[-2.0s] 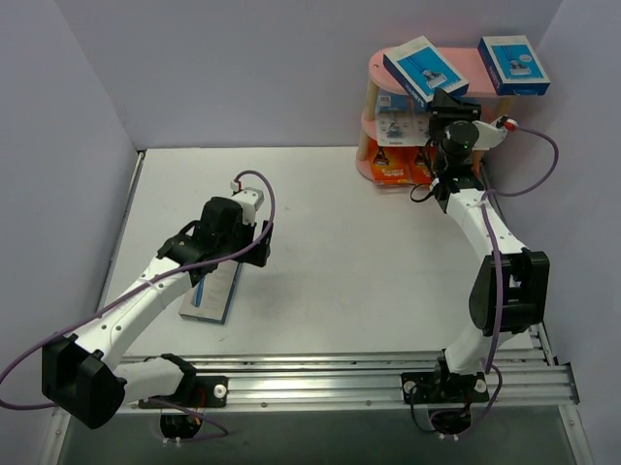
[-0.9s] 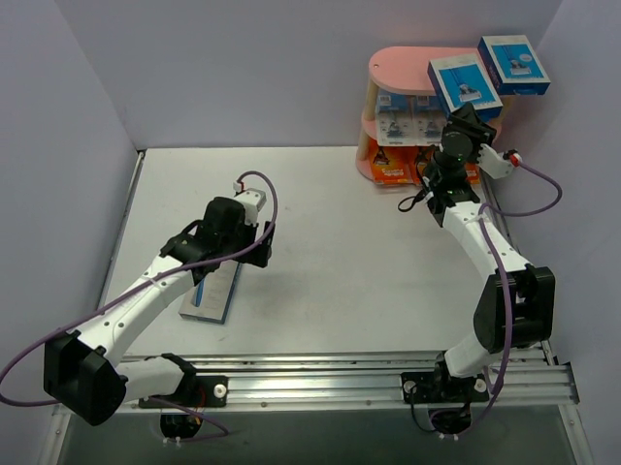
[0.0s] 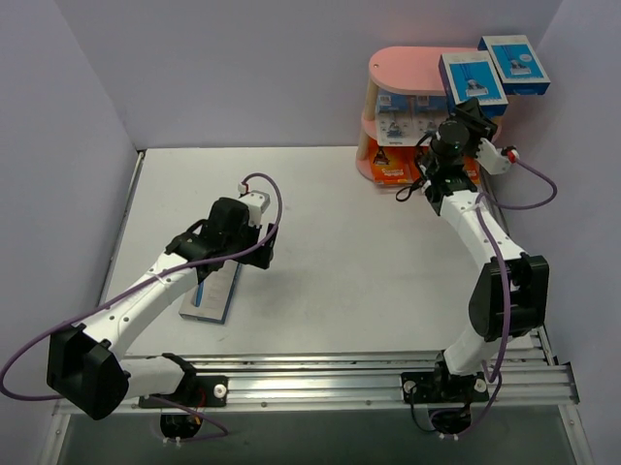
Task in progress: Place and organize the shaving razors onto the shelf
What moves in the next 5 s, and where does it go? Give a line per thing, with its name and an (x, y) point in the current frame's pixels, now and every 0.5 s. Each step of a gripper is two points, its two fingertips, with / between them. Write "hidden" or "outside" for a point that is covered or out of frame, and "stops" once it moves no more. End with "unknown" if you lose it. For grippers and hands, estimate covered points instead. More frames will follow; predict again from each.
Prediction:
blue razor box: (473, 84) (470, 80) (469, 75) (468, 71) (467, 67) (466, 63) (466, 63) (465, 64) stops
robot's right gripper: (476, 100)/(473, 108) (473, 96)/(470, 104) (473, 89)/(470, 98) (472, 83)/(469, 94) (472, 74)/(469, 87) (470, 65)/(467, 78) (469, 64)/(465, 80) (468, 65)/(464, 84) (465, 51)/(458, 86) (459, 76)/(455, 110) (468, 71)/(464, 106)

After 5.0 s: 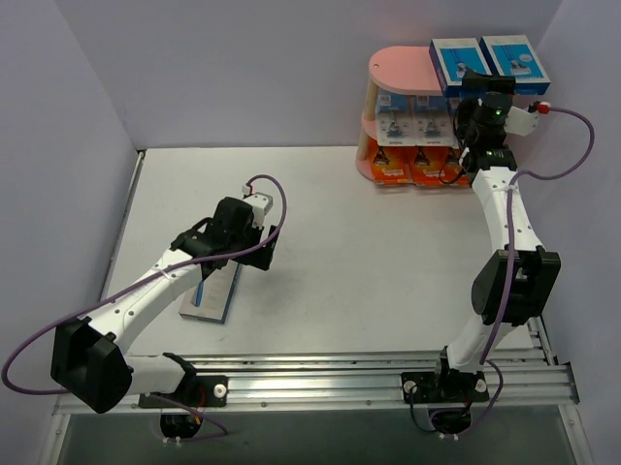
blue razor box with grey back: (212, 285) (212, 285) (212, 285) (212, 285) (212, 285) (232, 288) (253, 291) (256, 290) (259, 287) (259, 282) (255, 279)
robot's left gripper: (241, 247)/(271, 258) (240, 243)/(270, 255) (205, 231)/(239, 236) (161, 250)/(193, 241) (175, 263)/(206, 255) (215, 260)/(244, 256) (254, 265)/(279, 265) (256, 264)/(280, 264) (257, 263)/(281, 264) (256, 260)/(280, 261) (254, 258)/(280, 259)
robot's right gripper: (467, 71)/(463, 106) (449, 81)/(452, 115) (329, 200)/(347, 209) (284, 281)/(293, 280) (264, 297)/(272, 297) (260, 285)/(266, 287) (283, 295)/(293, 298) (282, 279)/(292, 282) (280, 272)/(292, 275) (278, 265)/(290, 267) (273, 263)/(285, 265)

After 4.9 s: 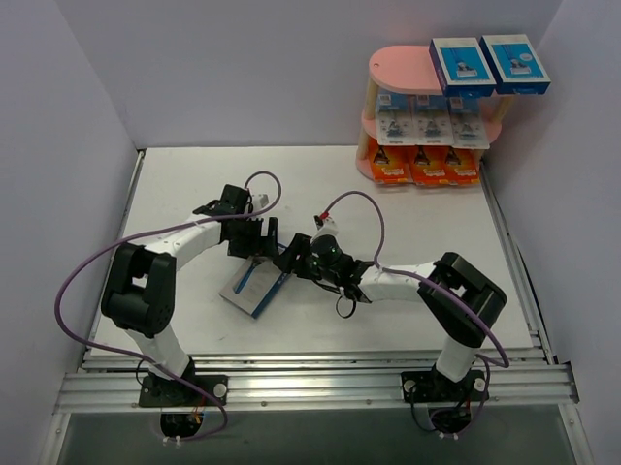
blue razor box with grey back: (256, 280) (250, 274) (249, 271) (259, 251) (297, 271) (314, 270) (315, 270) (315, 270) (320, 274) (325, 283) (326, 285)
robot's left gripper: (254, 259)/(281, 259) (248, 251)/(275, 253) (246, 247)/(273, 249) (245, 227)/(272, 225) (275, 231)/(293, 231) (280, 243)/(297, 242) (269, 279)/(289, 270) (278, 293)/(297, 283) (290, 284)/(294, 282) (288, 285)/(288, 285) (286, 286)/(286, 286)
robot's right gripper: (274, 263)/(285, 265) (268, 257)/(279, 260) (266, 255)/(277, 257) (265, 230)/(277, 229) (250, 249)/(263, 241) (272, 250)/(285, 243) (339, 229)/(350, 230) (352, 233)/(360, 236) (358, 238)/(365, 242) (359, 248)/(365, 253) (362, 265)/(370, 271)

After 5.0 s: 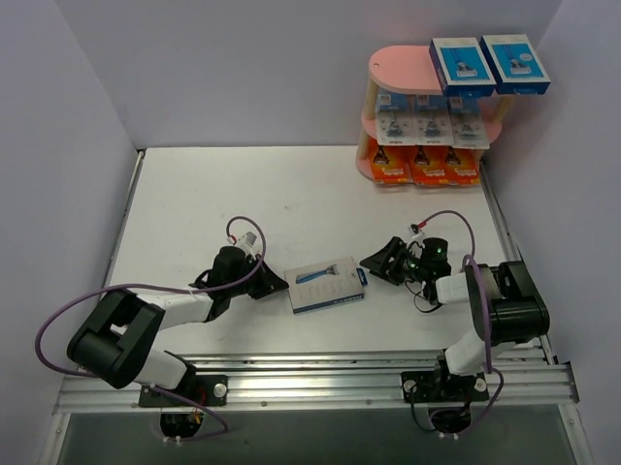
blue razor box with grey back: (326, 285) (325, 286) (323, 287) (319, 273) (324, 286) (335, 270) (323, 268) (314, 276) (307, 275) (273, 247) (271, 230)
robot's left gripper: (286, 286)/(286, 286) (287, 286)/(287, 286) (286, 286)/(286, 286) (264, 297)/(285, 289) (248, 256)/(277, 253) (283, 243)/(300, 259) (297, 249)/(299, 279) (303, 243)/(304, 276) (305, 255)/(306, 269) (268, 235)/(276, 249) (270, 223)/(279, 237)
robot's right gripper: (362, 265)/(370, 271) (354, 271)/(358, 276) (353, 274)/(355, 278) (345, 251)/(345, 251) (346, 256)/(346, 256) (333, 248)/(333, 248) (323, 247)/(323, 247) (317, 258)/(317, 258) (312, 247)/(313, 245) (321, 221)/(335, 212) (319, 204)/(339, 213)

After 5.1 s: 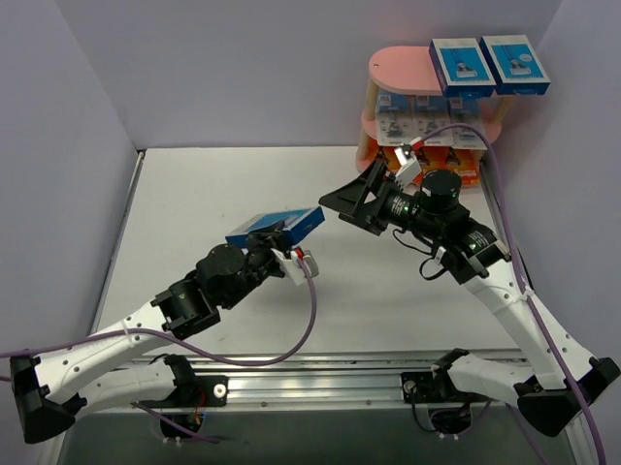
blue razor box with grey back: (275, 228) (268, 210) (269, 201) (275, 205) (276, 207) (277, 204) (319, 163) (362, 102) (387, 72) (406, 72) (419, 66)
robot's left gripper: (284, 221)/(291, 235) (292, 206)/(298, 215) (292, 207)/(297, 214) (301, 213)/(305, 220) (303, 212)/(306, 219) (298, 209)/(308, 227) (267, 206)/(292, 230) (256, 221)/(284, 247) (255, 227)/(286, 252) (260, 230)/(291, 255) (268, 234)/(295, 260)
robot's right gripper: (320, 200)/(337, 214) (319, 204)/(333, 223) (318, 194)/(329, 211) (314, 203)/(320, 213) (314, 209)/(317, 214) (315, 206)/(318, 212) (345, 172)/(348, 178) (378, 116)/(381, 123) (391, 92)/(392, 100) (408, 89)/(408, 98) (423, 82)/(422, 91)

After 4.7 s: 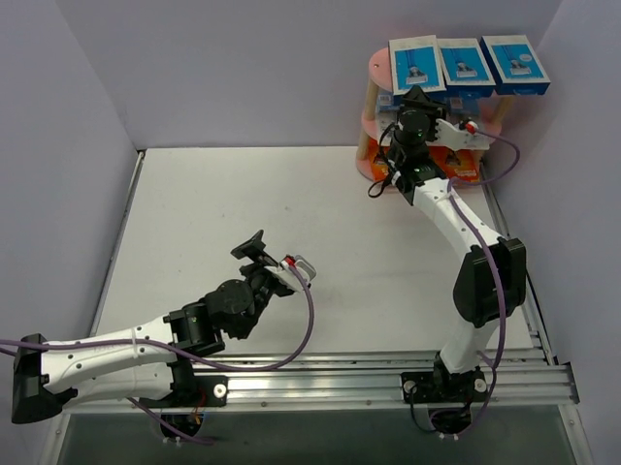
robot's left gripper: (263, 231)/(293, 257) (270, 235)/(296, 262) (273, 238)/(298, 265) (275, 238)/(299, 266) (276, 238)/(300, 266) (276, 239)/(299, 267) (274, 238)/(298, 266) (254, 227)/(283, 251) (209, 178)/(248, 187) (190, 218)/(228, 222) (195, 220)/(232, 224)
robot's right gripper: (417, 88)/(417, 96) (421, 80)/(421, 88) (419, 79)/(418, 87) (419, 75)/(417, 89) (419, 69)/(416, 93) (419, 64)/(415, 97) (426, 79)/(422, 112) (372, 116)/(392, 141) (395, 164)/(432, 172) (403, 208)/(437, 216) (407, 205)/(440, 215)

